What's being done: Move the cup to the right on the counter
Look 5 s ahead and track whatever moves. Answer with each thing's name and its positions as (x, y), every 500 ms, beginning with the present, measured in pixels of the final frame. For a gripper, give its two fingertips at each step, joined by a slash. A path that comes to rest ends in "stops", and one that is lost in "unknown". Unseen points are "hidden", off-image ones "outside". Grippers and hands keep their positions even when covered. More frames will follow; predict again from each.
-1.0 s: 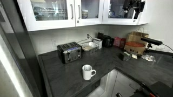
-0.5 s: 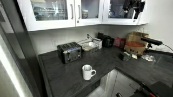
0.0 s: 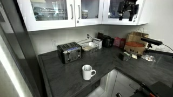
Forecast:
white mug: (88, 72) (88, 72) (88, 72) (88, 72) (88, 72) (88, 72) (87, 72) (89, 70) (94, 68) (99, 65) (104, 63)
gripper: (129, 21)/(121, 20) (105, 39)/(97, 40) (99, 54)/(92, 55) (98, 54)/(91, 56) (96, 58)/(91, 60) (93, 64)/(87, 67) (91, 67)/(87, 69) (89, 68)/(88, 68) (92, 66)/(91, 66) (101, 62)/(100, 62) (108, 60)/(107, 61)

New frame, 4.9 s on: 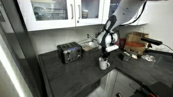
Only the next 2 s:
gripper: (106, 60)/(106, 61) (110, 60)/(109, 60) (108, 60)/(107, 60) (108, 60)/(106, 60) (110, 57)/(104, 57)

